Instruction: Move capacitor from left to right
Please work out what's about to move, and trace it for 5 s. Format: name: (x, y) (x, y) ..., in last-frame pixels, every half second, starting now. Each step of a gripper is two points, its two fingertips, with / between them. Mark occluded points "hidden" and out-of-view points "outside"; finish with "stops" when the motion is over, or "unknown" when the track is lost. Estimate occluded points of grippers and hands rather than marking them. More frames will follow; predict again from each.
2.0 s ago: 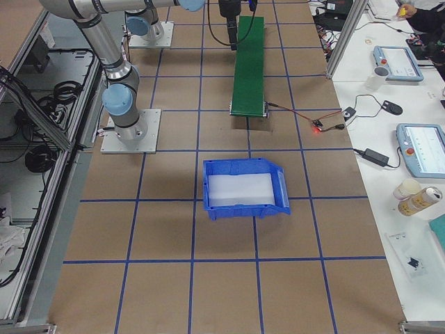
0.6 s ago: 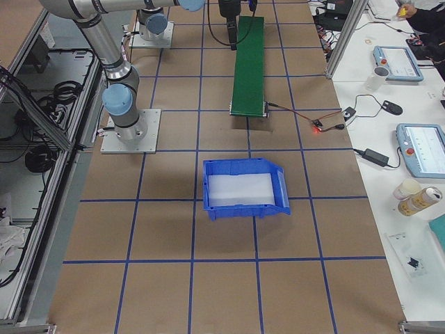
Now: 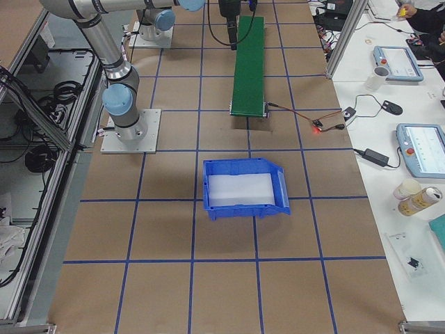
robot's left gripper: outside outside outside/(235, 1) outside/(233, 5) outside/(231, 5) (229, 2)/(229, 7) (229, 4)/(229, 6) (228, 1)/(228, 3) outside/(234, 0) (243, 4)/(243, 7) (246, 13)/(247, 16)

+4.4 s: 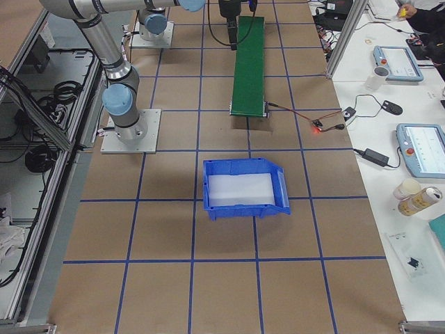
small dark capacitor: hidden hidden hidden (254, 20) (254, 22) (254, 24) (254, 26) (254, 28) (254, 35) hidden hidden
robot's left gripper: (242, 3)/(242, 5) (246, 12)/(247, 15) (249, 19)/(249, 22) (252, 20)/(252, 23) (253, 21)/(253, 24) (254, 22)/(254, 25) (254, 19)/(255, 27) (249, 8)/(250, 16) outside outside outside
robot's right gripper: (234, 38)/(234, 50) (234, 38)/(235, 50) (234, 38)/(235, 50) (234, 38)/(235, 51) (235, 38)/(235, 51) (235, 38)/(235, 51) (235, 38)/(235, 51) (235, 41)/(236, 53) (239, 53)/(242, 65) (248, 70)/(250, 81) (252, 76)/(254, 87)

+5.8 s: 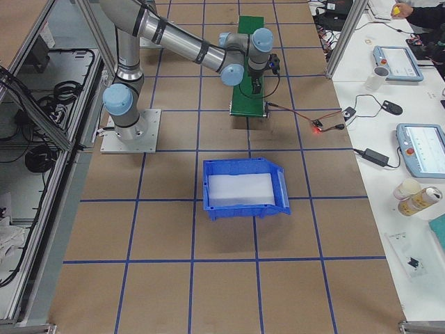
small dark capacitor: hidden hidden hidden hidden hidden (253, 83) (253, 87) (252, 92) (256, 96) (260, 101) (262, 110)
robot's right gripper: (250, 77)/(254, 93) (249, 81)/(251, 97) (252, 83)/(252, 99) (253, 83)/(254, 99) (253, 83)/(255, 100) (253, 83)/(256, 99) (254, 81)/(255, 98) (254, 82)/(254, 97) (253, 89)/(253, 99) (258, 91)/(258, 96) (263, 103)/(265, 108)

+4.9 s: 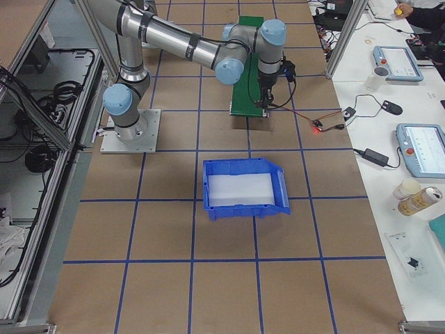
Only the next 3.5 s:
small dark capacitor: (263, 104) (261, 135) (259, 165) (258, 187) stops
robot's right gripper: (263, 98)/(264, 104) (256, 139)/(260, 145) (250, 177)/(254, 184) (250, 179)/(257, 188) (244, 139)/(255, 157) (247, 79)/(254, 95) (240, 41)/(244, 54) (236, 33)/(240, 45)

